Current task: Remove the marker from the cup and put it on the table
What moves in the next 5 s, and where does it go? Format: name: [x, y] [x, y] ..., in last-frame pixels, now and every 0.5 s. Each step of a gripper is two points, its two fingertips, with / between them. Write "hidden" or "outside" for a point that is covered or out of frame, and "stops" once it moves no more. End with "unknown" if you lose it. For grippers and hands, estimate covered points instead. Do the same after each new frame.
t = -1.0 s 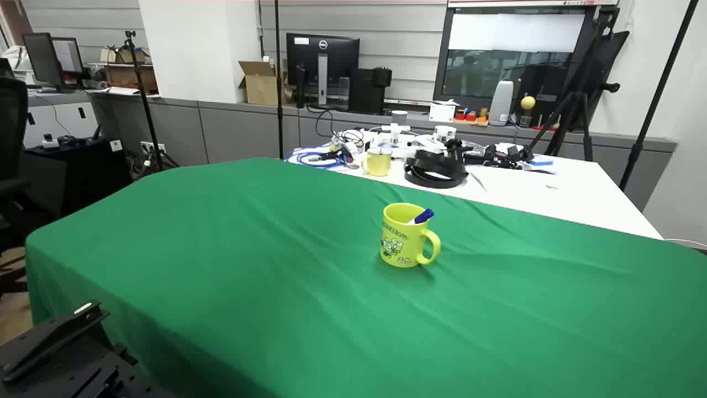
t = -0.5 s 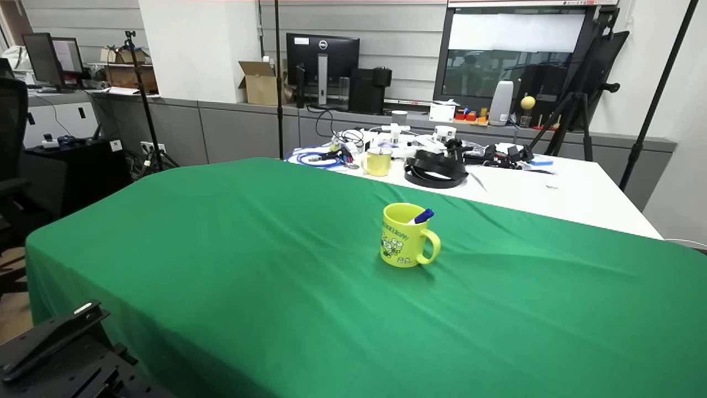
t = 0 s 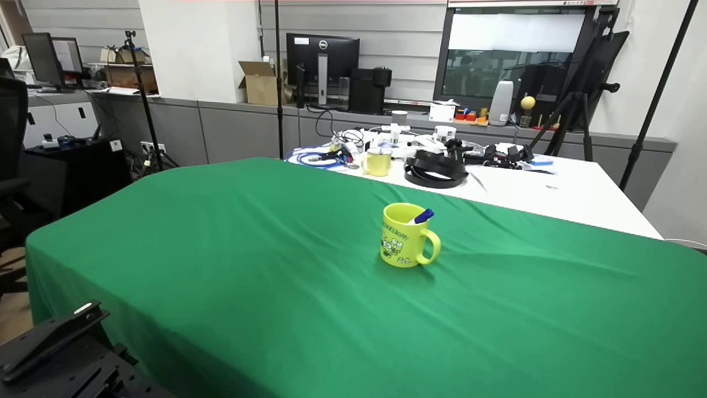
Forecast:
gripper: outside [545, 21]/[456, 19] [534, 86]/[463, 78] [518, 144]/[464, 126] [501, 188]/[464, 165] [462, 201]/[445, 182] [439, 201]/[433, 183] [438, 201]/[431, 182] [438, 211]/[432, 191] [438, 220]/[433, 198] [435, 226]/[432, 203]

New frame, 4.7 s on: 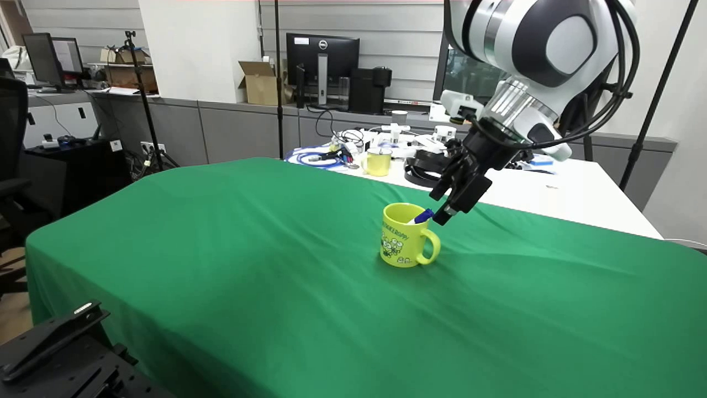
white marker with blue cap: [410, 227] [410, 227] [409, 223] [408, 219] [407, 214] [405, 185] [398, 162] [357, 187] [339, 203] [327, 216] [317, 228]
gripper: [438, 222]/[434, 200] [433, 229]/[430, 207] [427, 225]/[426, 214] [426, 220]/[426, 214] [427, 206]/[427, 200] [430, 177]/[429, 172] [426, 150]/[426, 146] [381, 183]/[381, 179] [340, 205]/[341, 201] [338, 209]/[339, 200] [365, 195]/[359, 179]

